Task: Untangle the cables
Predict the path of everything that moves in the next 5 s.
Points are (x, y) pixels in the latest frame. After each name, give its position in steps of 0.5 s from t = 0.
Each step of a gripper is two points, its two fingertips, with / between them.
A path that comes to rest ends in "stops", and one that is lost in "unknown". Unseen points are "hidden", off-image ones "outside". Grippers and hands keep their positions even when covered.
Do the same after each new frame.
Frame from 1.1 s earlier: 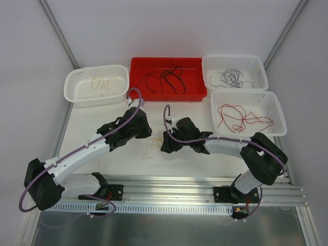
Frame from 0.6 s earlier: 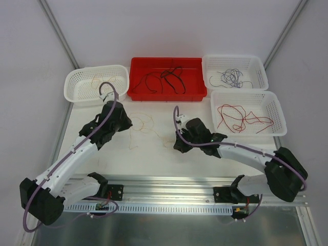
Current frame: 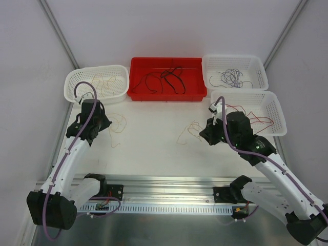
thin yellow cable: (116, 127) (109, 94) (104, 80) (104, 84) (105, 86) (106, 86) (106, 88) (105, 88) (105, 89) (103, 89) hidden
thin yellow cable: (191, 132) (187, 139) (185, 141) (185, 141) (185, 141) (185, 142) (185, 142) (185, 142) (185, 142) (184, 142) (181, 139)
robot's left gripper: (107, 121)/(107, 121) (101, 84)/(101, 83) (90, 67)/(90, 67) (85, 87)/(97, 78) (85, 89)/(97, 80) (93, 98)/(100, 93) (98, 94)/(98, 94) (87, 74)/(88, 74) (90, 92)/(97, 88) (91, 82)/(108, 77) (126, 94)/(144, 96)
robot's right gripper: (200, 133)/(200, 133) (197, 140)/(197, 140) (196, 142)/(196, 142) (194, 142)/(194, 142) (195, 141)/(195, 141) (195, 143)/(195, 143) (194, 143)/(194, 143) (194, 143)/(194, 143) (194, 143)/(194, 143) (193, 143)/(193, 143) (190, 139)/(190, 139)

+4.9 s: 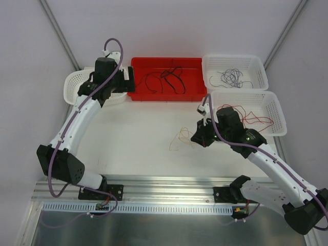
thin yellow cable: (181, 138) (179, 140) (176, 141) (169, 131) (138, 98) (109, 86) (107, 88) stops
robot's left gripper: (116, 85)/(135, 85) (158, 121)/(173, 131) (173, 137)/(179, 141) (172, 131)/(173, 132) (135, 91)/(135, 91) (104, 80)/(108, 78) (95, 84)/(110, 77) (81, 91)/(100, 84) (62, 134)/(86, 130) (63, 146)/(86, 142) (64, 149)/(86, 143)
robot's right gripper: (191, 139)/(191, 139) (188, 139)/(188, 139) (185, 140)/(185, 140) (183, 142)/(189, 137) (193, 144)/(207, 134) (202, 144)/(218, 134) (204, 143)/(220, 133) (220, 135)/(240, 132) (261, 139)/(285, 144) (277, 153)/(300, 157) (272, 154)/(295, 157)

